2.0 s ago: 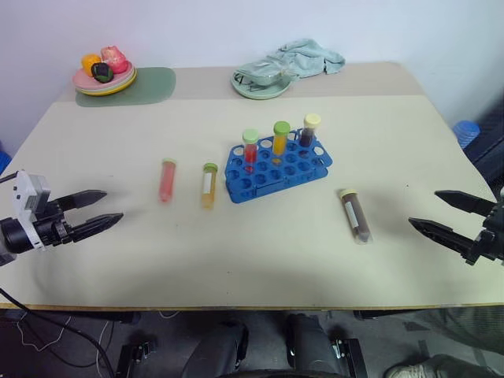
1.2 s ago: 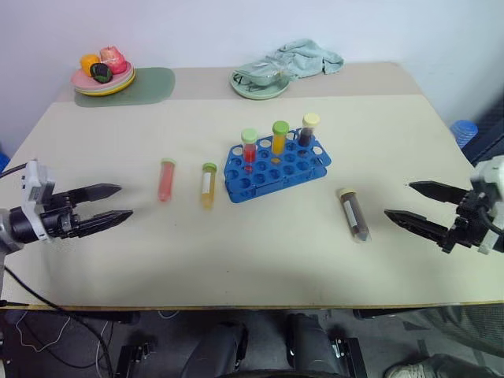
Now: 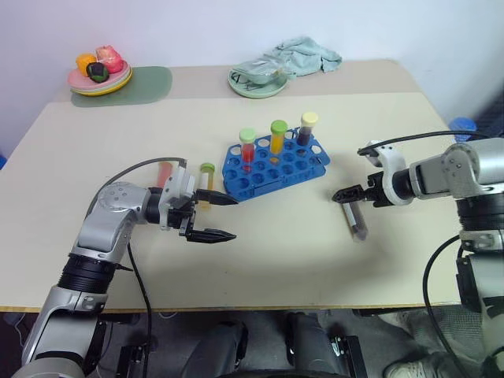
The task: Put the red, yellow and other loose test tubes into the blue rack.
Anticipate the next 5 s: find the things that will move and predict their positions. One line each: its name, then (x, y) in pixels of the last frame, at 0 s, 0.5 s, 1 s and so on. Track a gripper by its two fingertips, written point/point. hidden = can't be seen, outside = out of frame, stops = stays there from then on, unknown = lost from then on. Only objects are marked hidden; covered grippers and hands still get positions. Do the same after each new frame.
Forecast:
red test tube with pale green cap: (164, 181) (163, 181) (162, 181) (160, 182) (152, 185) (151, 185) (152, 185) (153, 185) (153, 185) (158, 182) (157, 183)
yellow test tube with green cap: (206, 186) (206, 186) (205, 186) (202, 186) (194, 188) (192, 188) (193, 188) (194, 187) (194, 187) (198, 186) (195, 182)
dark brown test tube with cream cap: (354, 214) (339, 196) (322, 173) (309, 145) (311, 132) (308, 138) (306, 144) (303, 150) (303, 150) (310, 150) (309, 150)
left gripper: (239, 202)/(236, 236) (236, 200)/(235, 234) (234, 197)/(234, 232) (229, 196)/(231, 231) (218, 196)/(223, 230) (210, 195)/(215, 228) (189, 165)/(204, 185) (167, 135)/(194, 141) (189, 147)/(204, 154) (183, 180)/(203, 171) (186, 173)/(203, 168)
right gripper: (337, 194)/(332, 198) (325, 176)/(318, 183) (313, 153)/(304, 163) (311, 123)/(295, 133) (325, 113)/(304, 113) (323, 123)/(302, 121) (331, 114)/(303, 126) (339, 106)/(304, 132) (331, 118)/(307, 158) (328, 140)/(311, 183) (333, 153)/(319, 195)

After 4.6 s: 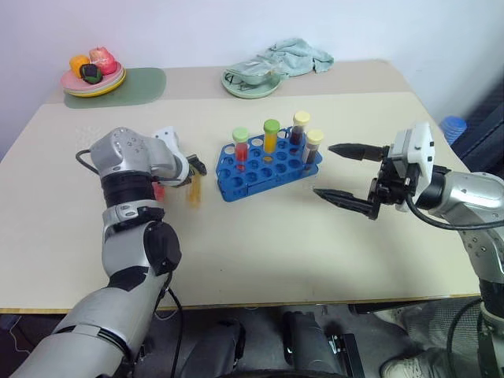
yellow test tube with green cap: (195, 185) (195, 181) (204, 175) (249, 160) (280, 147) (286, 145) (292, 147) (290, 156) (288, 161) stops
left gripper: (185, 181)/(205, 172) (186, 171)/(202, 167) (198, 159)/(210, 160) (249, 136)/(262, 145) (279, 125)/(294, 132) (286, 123)/(300, 131) (291, 126)/(306, 135) (292, 123)/(313, 138) (228, 79)/(259, 83) (170, 94)/(201, 90) (144, 164)/(171, 165)
right gripper: (328, 148)/(313, 190) (334, 154)/(321, 196) (341, 159)/(328, 202) (349, 162)/(330, 203) (370, 170)/(342, 208) (383, 181)/(349, 217) (385, 179)/(350, 213) (386, 179)/(350, 213) (374, 169)/(341, 205) (358, 162)/(330, 198) (344, 159)/(320, 197)

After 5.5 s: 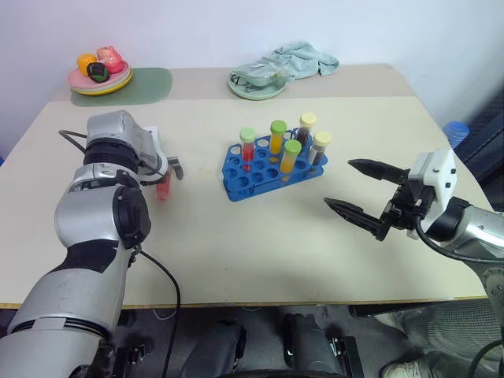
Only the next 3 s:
red test tube with pale green cap: (164, 180) (165, 180) (183, 151) (229, 139) (257, 150) (261, 156) (257, 169)
left gripper: (150, 176)/(180, 178) (161, 172)/(180, 171) (175, 143)/(193, 146) (227, 126)/(243, 136) (255, 138)/(269, 147) (258, 143)/(273, 154) (255, 151)/(278, 172)
right gripper: (347, 162)/(324, 199) (348, 164)/(324, 200) (349, 162)/(324, 198) (358, 167)/(331, 202) (381, 173)/(346, 206) (388, 173)/(351, 206) (388, 172)/(351, 205)

